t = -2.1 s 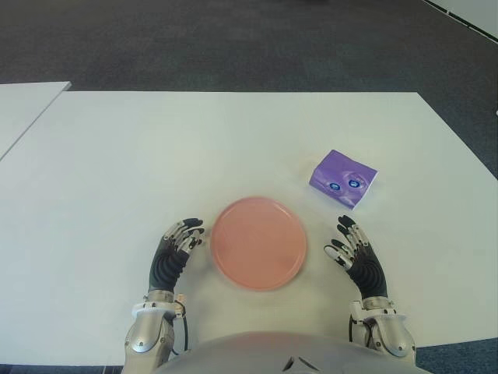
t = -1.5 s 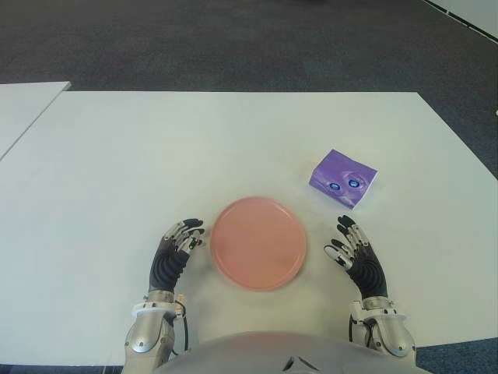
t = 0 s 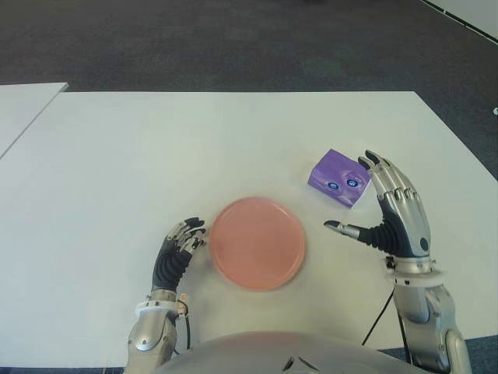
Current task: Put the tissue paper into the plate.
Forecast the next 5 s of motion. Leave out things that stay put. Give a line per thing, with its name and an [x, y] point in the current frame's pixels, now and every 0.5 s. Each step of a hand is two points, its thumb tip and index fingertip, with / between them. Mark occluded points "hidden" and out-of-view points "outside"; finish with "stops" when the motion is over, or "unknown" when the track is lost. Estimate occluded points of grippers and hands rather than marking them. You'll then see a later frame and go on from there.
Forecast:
right robot hand: [324, 224]/[359, 159] [324, 196]/[352, 139] [323, 186]/[347, 136] [322, 179]/[345, 135] [318, 177]/[340, 136] [314, 178]/[334, 140] [312, 181]/[330, 144] [310, 183]/[328, 146] [309, 186]/[326, 151] [310, 185]/[328, 150] [313, 183]/[331, 149]

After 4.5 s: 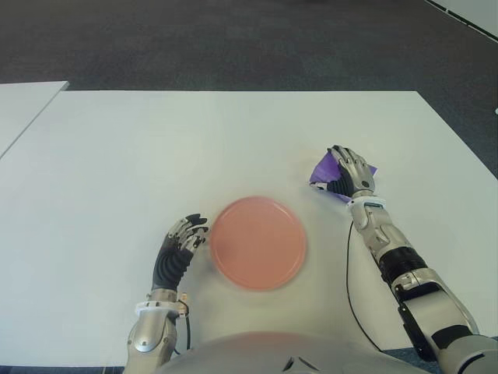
left robot hand: [202, 230]/[206, 220] [198, 231]/[203, 221] [195, 232]/[200, 222] [195, 231]/[199, 221] [194, 230]/[199, 220] [193, 232]/[197, 221] [190, 231]/[196, 221] [190, 230]/[196, 220] [189, 230]/[195, 219] [187, 231]/[193, 220] [184, 231]/[190, 220]

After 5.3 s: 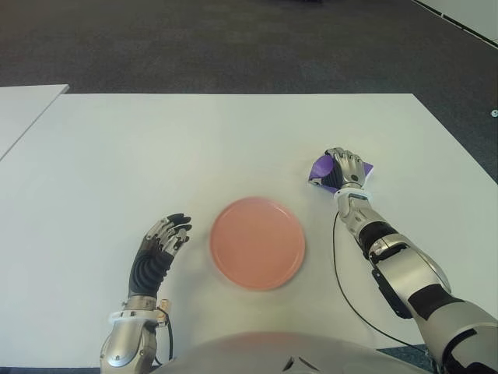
purple tissue pack: [341, 174] [341, 174] [341, 174] [337, 179] [339, 170] [337, 166] [319, 175] [292, 189] [270, 205] [256, 217] [253, 227]
left robot hand: [184, 230]/[190, 219] [184, 229]/[190, 219] [186, 227]/[193, 217] [188, 225]/[195, 215] [190, 226]/[197, 216] [191, 226]/[198, 217] [192, 225]/[198, 217] [193, 224]/[200, 215] [193, 224]/[199, 214] [192, 224]/[196, 213] [190, 224]/[194, 213]
right robot hand: [309, 182]/[325, 153] [309, 181]/[325, 153] [309, 181]/[325, 153] [307, 187]/[322, 156] [307, 179]/[323, 144] [302, 176]/[318, 137] [285, 189]/[297, 146] [263, 211]/[265, 166] [245, 233]/[240, 187] [235, 249]/[225, 203] [232, 260]/[222, 213]

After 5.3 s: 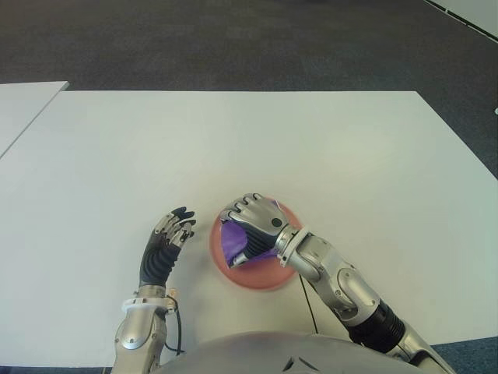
left robot hand: [189, 224]/[193, 213] [187, 224]/[190, 212] [184, 223]/[181, 209] [184, 222]/[181, 210] [185, 223]/[183, 211] [186, 223]/[186, 212] [190, 223]/[192, 214] [196, 221]/[198, 213] stops
right robot hand: [230, 266]/[222, 219] [227, 263]/[222, 214] [226, 271]/[216, 212] [227, 272]/[216, 210] [232, 262]/[222, 203] [258, 219]/[255, 175] [306, 189]/[305, 168] [323, 203]/[321, 187] [329, 219]/[325, 203] [319, 224]/[317, 207] [318, 225]/[316, 208]

